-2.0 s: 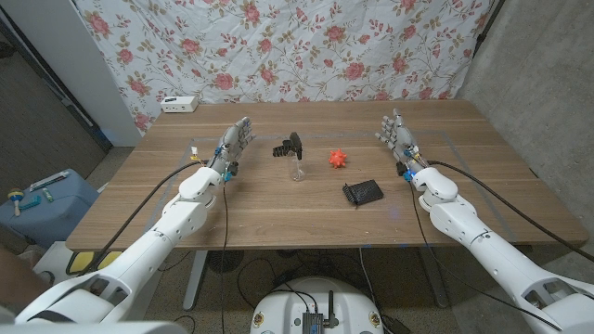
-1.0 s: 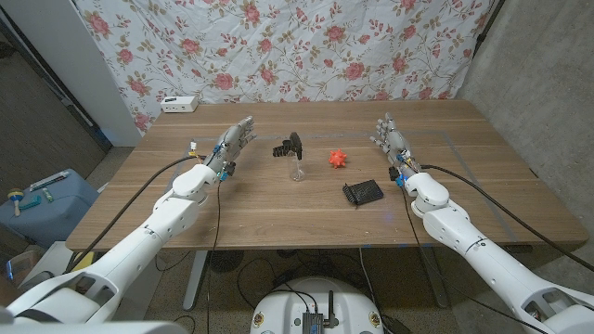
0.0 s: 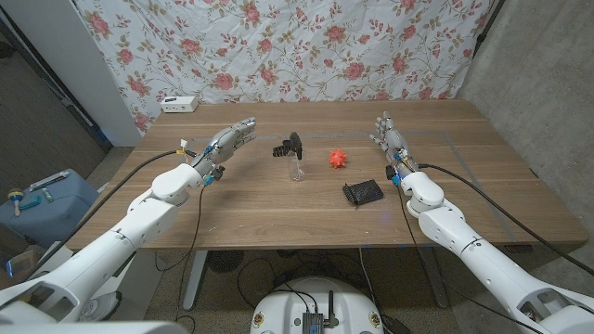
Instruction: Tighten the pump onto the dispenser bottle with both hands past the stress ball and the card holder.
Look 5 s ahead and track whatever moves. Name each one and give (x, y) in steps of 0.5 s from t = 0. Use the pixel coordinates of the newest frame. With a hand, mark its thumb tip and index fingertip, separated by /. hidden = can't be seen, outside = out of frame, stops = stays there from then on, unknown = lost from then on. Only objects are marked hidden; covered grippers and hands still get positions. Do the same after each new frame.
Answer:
left robot hand: (255, 137)/(254, 120) (257, 138)/(258, 122) (263, 145)/(262, 126) (270, 151)/(267, 129) (276, 157)/(271, 133) (280, 161)/(275, 137) (284, 164)/(279, 139) (288, 164)/(286, 141) (293, 165)/(291, 142) (299, 167)/(295, 146) (301, 168)/(297, 148)
right robot hand: (370, 135)/(385, 112) (372, 134)/(388, 111) (374, 134)/(390, 112) (376, 135)/(392, 113) (377, 136)/(394, 113) (377, 136)/(395, 114) (378, 137)/(395, 115) (377, 139)/(393, 117) stops

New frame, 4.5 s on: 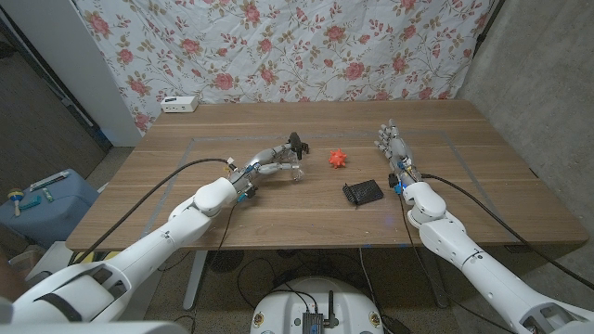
clear spray bottle with black pump: (296, 158) (296, 158) (296, 158) (296, 157) (297, 156) (297, 155) (296, 152) (297, 146) (299, 142) (303, 139) (308, 138)
left robot hand: (299, 167)/(295, 146) (301, 168)/(297, 148) (303, 169)/(298, 150) (305, 169)/(301, 152) (305, 170)/(304, 153) (305, 168)/(304, 152) (304, 165)/(303, 150) (305, 160)/(302, 145) (308, 156)/(304, 141) (313, 153)/(305, 138) (317, 154)/(309, 138)

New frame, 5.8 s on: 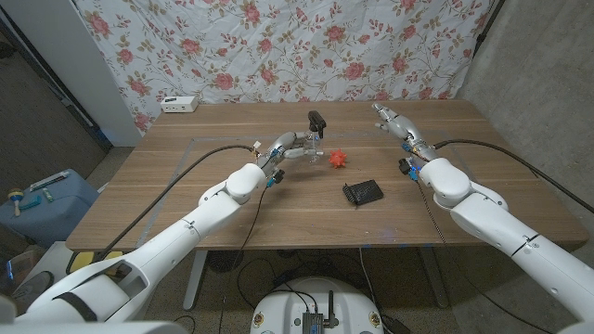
clear spray bottle with black pump: (315, 137) (316, 136) (317, 135) (319, 135) (321, 137) (322, 138) (323, 140) (324, 141) (325, 142) (328, 143) (330, 143)
left robot hand: (323, 153)/(314, 135) (324, 152)/(316, 134) (325, 151)/(317, 134) (326, 151)/(318, 134) (328, 153)/(320, 134) (328, 154)/(322, 135) (328, 155)/(323, 137) (329, 157)/(324, 138) (330, 158)/(326, 139) stops
right robot hand: (376, 124)/(374, 105) (370, 114)/(364, 102) (359, 107)/(357, 99) (350, 109)/(352, 96) (348, 113)/(347, 96) (348, 116)/(342, 97) (347, 119)/(338, 99) (345, 122)/(334, 101) (344, 123)/(329, 105) (343, 126)/(327, 109) (345, 127)/(327, 113)

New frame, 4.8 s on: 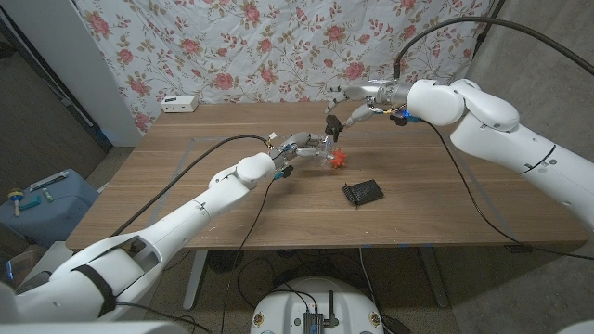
right robot hand: (344, 127)/(327, 112) (345, 128)/(328, 114) (347, 129)/(329, 116) (347, 130)/(330, 117) (347, 130)/(331, 118) (347, 131)/(332, 119) (344, 132)/(334, 121) (341, 134)/(336, 121) (338, 134)/(340, 118) (336, 132)/(344, 116) (335, 128)/(347, 114)

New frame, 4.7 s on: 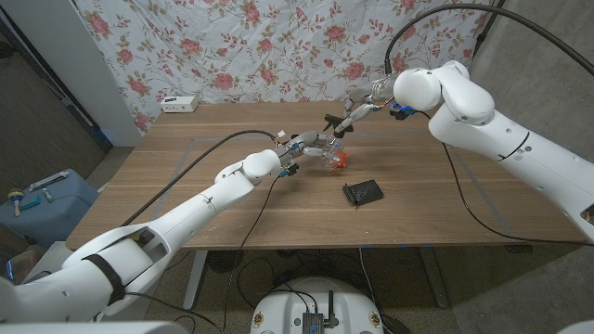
right robot hand: (336, 130)/(346, 115) (334, 127)/(348, 114) (335, 124)/(350, 112) (336, 122)/(351, 113) (337, 122)/(353, 110) (339, 120)/(357, 105) (345, 117)/(361, 99) (352, 117)/(361, 96) (355, 121)/(359, 98) (355, 124)/(357, 101) (354, 126)/(356, 106)

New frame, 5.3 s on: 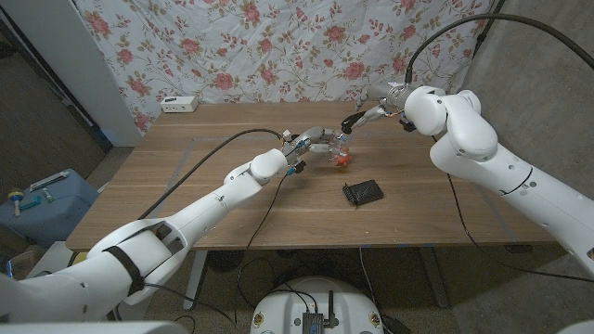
right robot hand: (353, 127)/(356, 109) (351, 128)/(358, 113) (349, 127)/(359, 115) (347, 126)/(361, 116) (346, 125)/(362, 115) (345, 124)/(363, 115) (344, 123)/(362, 115) (343, 122)/(362, 115) (344, 120)/(362, 116) stops

